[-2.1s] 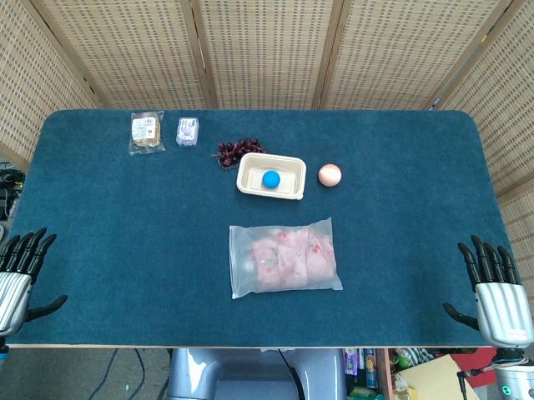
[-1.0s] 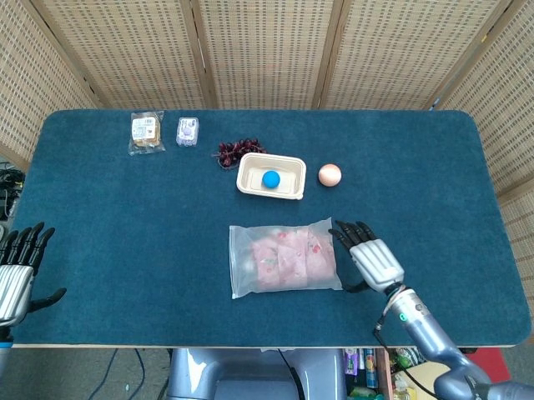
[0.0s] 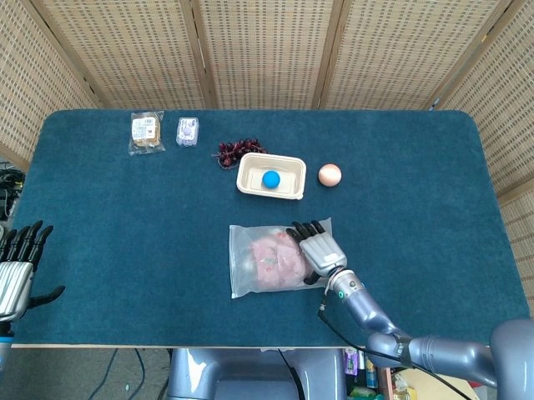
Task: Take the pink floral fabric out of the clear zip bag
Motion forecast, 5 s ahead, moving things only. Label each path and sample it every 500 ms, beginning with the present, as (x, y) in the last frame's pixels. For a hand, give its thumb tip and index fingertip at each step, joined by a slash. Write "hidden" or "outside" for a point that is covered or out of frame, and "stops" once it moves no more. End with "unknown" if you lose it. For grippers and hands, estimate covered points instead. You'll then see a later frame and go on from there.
clear zip bag: (284, 258) (277, 258) (263, 254) (242, 244) (237, 243) (236, 244) (237, 243) (240, 242) (240, 240) stops
pink floral fabric: (289, 259) (282, 262) (266, 259) (246, 251) (241, 250) (239, 251) (240, 250) (242, 249) (244, 248) stops
left robot hand: (64, 288)/(53, 226) (69, 286)/(59, 225) (99, 271)/(96, 217) (156, 248)/(165, 209) (192, 247)/(203, 216) (202, 251)/(216, 219) (207, 251)/(221, 224) stops
right robot hand: (305, 281)/(287, 230) (296, 281)/(279, 240) (278, 274)/(266, 247) (260, 263)/(245, 240) (254, 262)/(238, 239) (253, 262)/(237, 239) (253, 258)/(237, 235) (255, 256)/(240, 231) (258, 256)/(242, 231) (258, 256)/(242, 231) (263, 257)/(246, 231)

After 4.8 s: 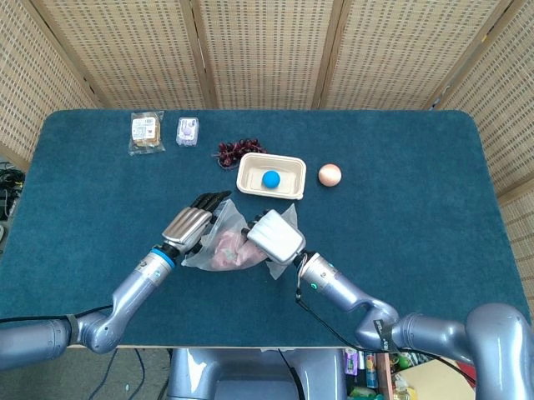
pink floral fabric: (244, 248) (253, 248) (255, 246) (247, 239) (249, 238) (249, 238) (249, 238) (247, 237) (244, 236) stops
left robot hand: (207, 248)/(217, 226) (212, 248)/(222, 228) (213, 242)/(221, 222) (206, 231)/(214, 210) (209, 229)/(217, 212) (211, 231)/(219, 213) (212, 232)/(220, 215) (212, 233)/(219, 216) (210, 233)/(216, 216) (207, 233)/(214, 216) (205, 233)/(212, 214)
right robot hand: (259, 256)/(243, 231) (270, 258)/(250, 231) (305, 258)/(275, 218) (301, 276)/(289, 265) (259, 292)/(270, 283) (249, 278)/(259, 270) (240, 271)/(249, 263) (231, 268)/(242, 260) (231, 267)/(240, 259) (236, 266)/(242, 259) (241, 265)/(245, 258)

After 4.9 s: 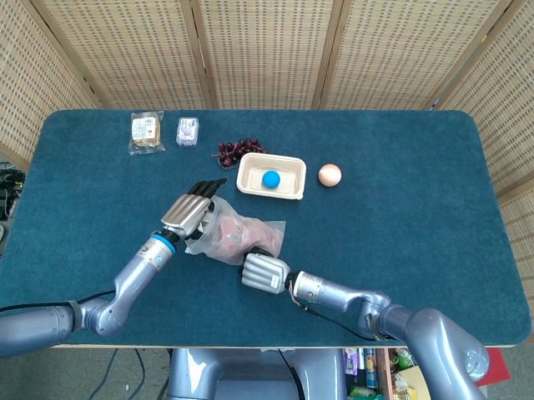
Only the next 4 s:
clear zip bag: (237, 235) (237, 235) (237, 233) (261, 221) (311, 223) (321, 225) (340, 220) (343, 212) (352, 236)
pink floral fabric: (242, 238) (243, 237) (244, 234) (224, 217) (169, 221) (173, 220) (151, 213) (160, 221) (163, 222)
left robot hand: (205, 233)/(212, 214) (205, 233)/(212, 214) (203, 230)/(209, 211) (158, 203)/(159, 195) (90, 188)/(89, 178) (73, 190)/(72, 181) (35, 180)/(32, 171) (63, 194)/(55, 136) (56, 222)/(36, 152)
right robot hand: (241, 265)/(244, 258) (242, 265)/(246, 258) (249, 260)/(252, 252) (289, 241)/(294, 233) (339, 234)/(345, 227) (349, 236)/(355, 228) (365, 230)/(371, 223) (381, 224)/(371, 210) (416, 263)/(399, 212)

